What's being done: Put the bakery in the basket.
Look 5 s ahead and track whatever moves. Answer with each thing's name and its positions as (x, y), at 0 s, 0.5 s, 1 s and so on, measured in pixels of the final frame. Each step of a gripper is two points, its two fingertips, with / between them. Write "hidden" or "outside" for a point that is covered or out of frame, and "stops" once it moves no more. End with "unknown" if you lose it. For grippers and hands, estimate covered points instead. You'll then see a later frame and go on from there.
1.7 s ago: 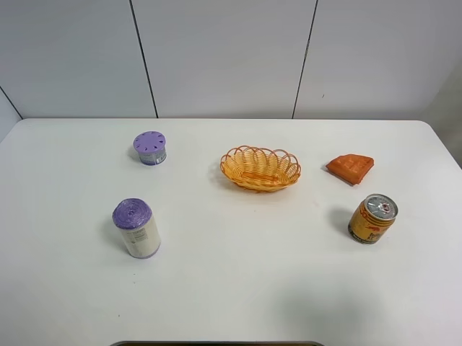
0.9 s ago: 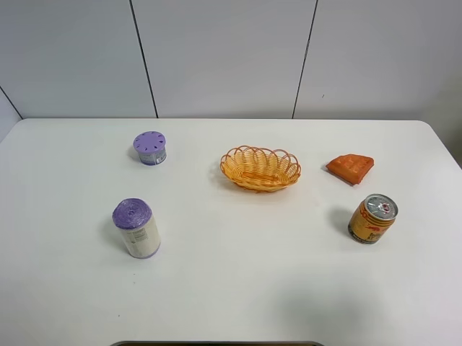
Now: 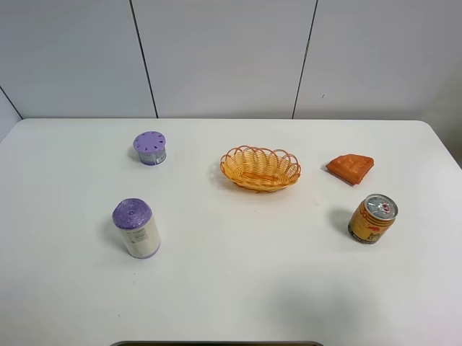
black robot gripper: outside outside outside (444, 139)/(447, 108) (407, 149)/(408, 123) (375, 159)/(374, 137) (362, 171)/(364, 147) (350, 184)/(353, 156) (345, 189)/(350, 161) (346, 189)/(350, 162) (346, 186)/(350, 162)

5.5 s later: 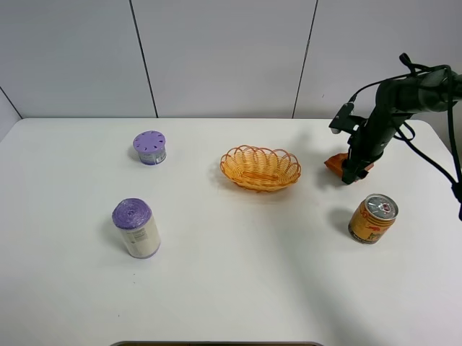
orange-brown waffle wedge: (349, 166) (342, 128) (318, 102) (272, 97) (271, 120) (263, 146) (258, 162) (256, 163) (254, 165) stops
black robot gripper: (346, 182)/(350, 162) (334, 146)/(337, 126) (306, 121)/(308, 99) (254, 113)/(249, 97) (255, 133)/(243, 118) (249, 159)/(238, 146) (244, 175)/(234, 163) (241, 176)/(233, 161) (239, 175)/(235, 155) (238, 172)/(235, 152) (241, 155)/(237, 133)

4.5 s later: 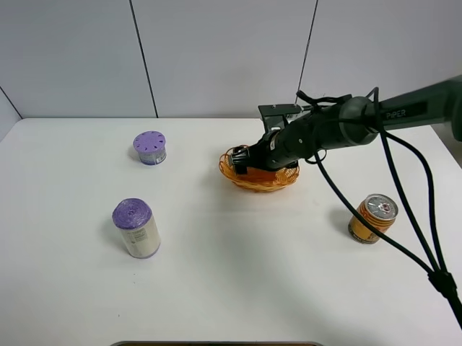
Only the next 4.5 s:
black robot gripper: (238, 172)/(235, 151) (241, 154)/(237, 132) (251, 119)/(247, 91) (294, 67)/(287, 33) outside outside outside outside outside outside

